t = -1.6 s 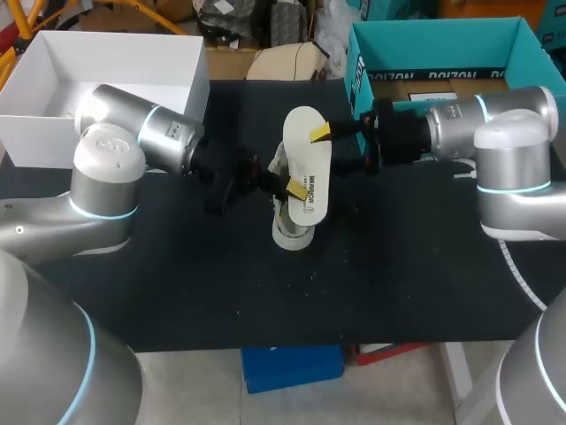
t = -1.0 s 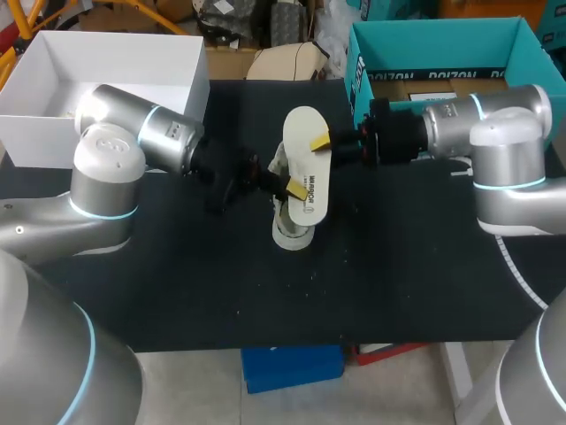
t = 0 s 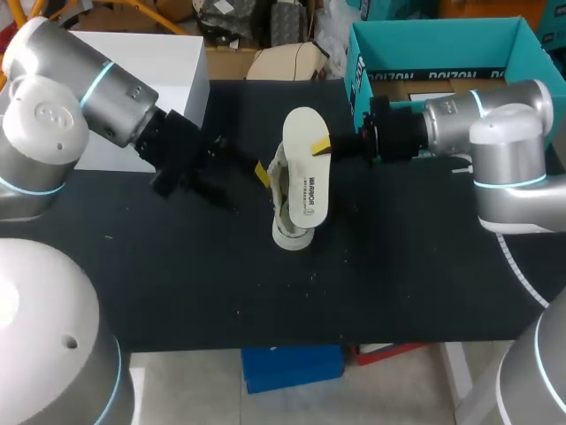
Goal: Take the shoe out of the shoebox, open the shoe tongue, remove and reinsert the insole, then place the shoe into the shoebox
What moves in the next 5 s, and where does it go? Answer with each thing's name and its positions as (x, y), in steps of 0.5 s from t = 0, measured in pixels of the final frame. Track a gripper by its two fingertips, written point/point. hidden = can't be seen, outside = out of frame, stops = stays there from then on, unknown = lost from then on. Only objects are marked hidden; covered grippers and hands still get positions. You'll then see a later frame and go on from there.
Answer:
robot's left gripper: (267, 185)/(242, 208) (301, 169)/(260, 187) (323, 167)/(273, 173) (331, 164)/(280, 168) (329, 146)/(280, 150) (328, 118)/(280, 123) (320, 101)/(275, 106) (325, 88)/(281, 92) (337, 96)/(292, 100) (337, 139)/(290, 142) (338, 171)/(289, 175)

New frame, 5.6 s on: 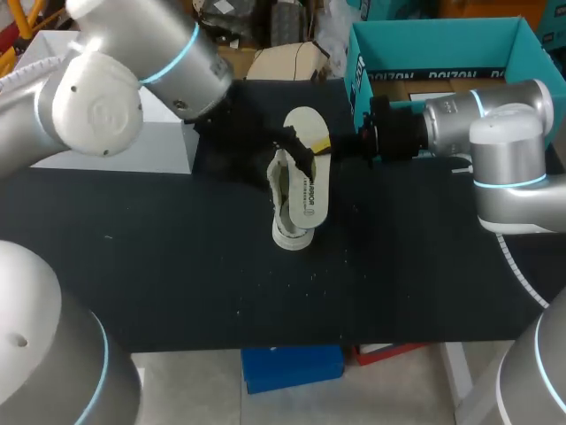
robot's left gripper: (313, 178)/(272, 188) (297, 177)/(273, 194) (289, 167)/(275, 188) (275, 165)/(272, 189) (290, 159)/(287, 180) (315, 160)/(313, 172) (321, 162)/(320, 167) (314, 159)/(310, 181) (307, 174)/(306, 185) (309, 172)/(308, 178) (312, 178)/(312, 179)

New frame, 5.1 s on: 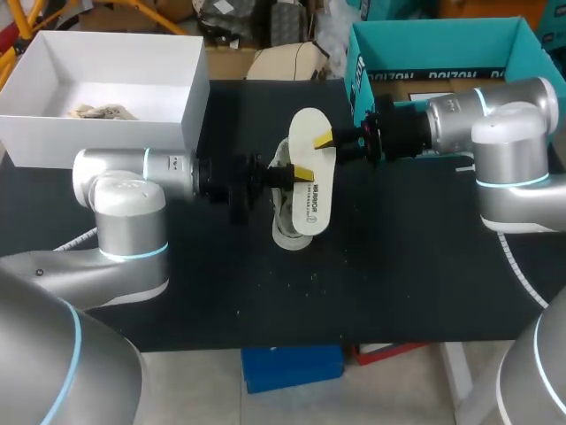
cream insole: (312, 171) (298, 184) (289, 192) (287, 195) (283, 202) (282, 208) (284, 217) (282, 226) (277, 228) (282, 221) (287, 212)
robot's left gripper: (313, 178)/(312, 180) (297, 190)/(296, 191) (288, 199)/(287, 200) (289, 204)/(288, 205) (282, 207)/(281, 208) (282, 215)/(281, 216) (283, 220)/(282, 222) (281, 234)/(280, 235) (274, 235)/(272, 236) (281, 223)/(279, 224) (288, 213)/(286, 214)
robot's right gripper: (313, 147)/(315, 155) (327, 137)/(341, 161) (336, 135)/(355, 160) (341, 143)/(363, 165) (356, 152)/(382, 170) (374, 167)/(403, 177) (396, 190)/(428, 196) (407, 198)/(440, 204) stops

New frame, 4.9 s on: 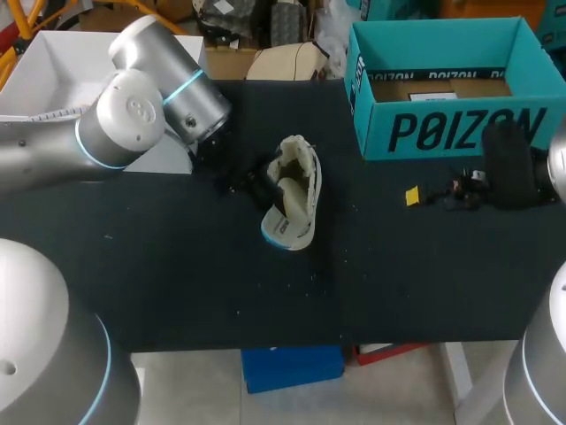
cream insole: (287, 214) (290, 205) (294, 196) (294, 197) (295, 196) (296, 196) (296, 195) (297, 192) stops
robot's left gripper: (287, 215)/(286, 216) (293, 203)/(291, 204) (296, 192)/(295, 193) (304, 189)/(287, 199) (302, 200)/(288, 208) (292, 206)/(290, 207) (292, 207)/(290, 209) (296, 198)/(294, 199) (296, 197)/(294, 198) (298, 195)/(296, 196) (297, 202)/(295, 203)

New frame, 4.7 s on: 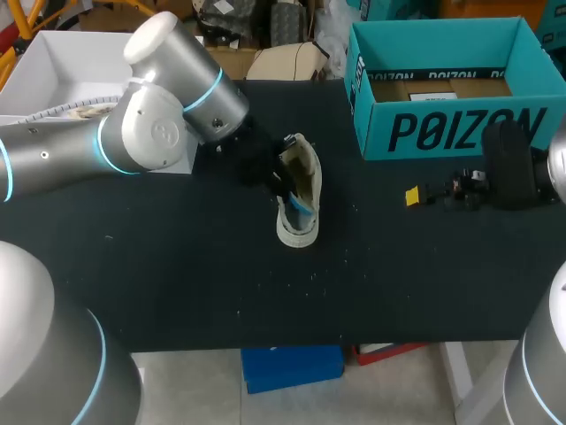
robot's left gripper: (298, 195)/(296, 196) (297, 207)/(295, 208) (309, 186)/(288, 200) (289, 204)/(287, 205) (289, 211)/(289, 211) (294, 221)/(294, 221) (292, 174)/(292, 174) (269, 145)/(269, 145) (287, 140)/(287, 140) (296, 175)/(296, 175) (287, 151)/(287, 151)

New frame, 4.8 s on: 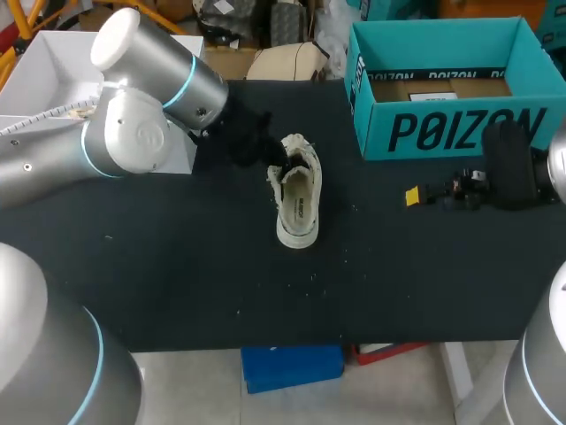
robot's left gripper: (290, 163)/(290, 163) (295, 159)/(295, 159) (303, 172)/(301, 174) (286, 149)/(260, 173) (272, 146)/(239, 179) (272, 146)/(240, 178) (272, 146)/(240, 178) (266, 146)/(228, 171) (280, 161)/(240, 172) (278, 179)/(259, 183) (285, 187)/(267, 190)

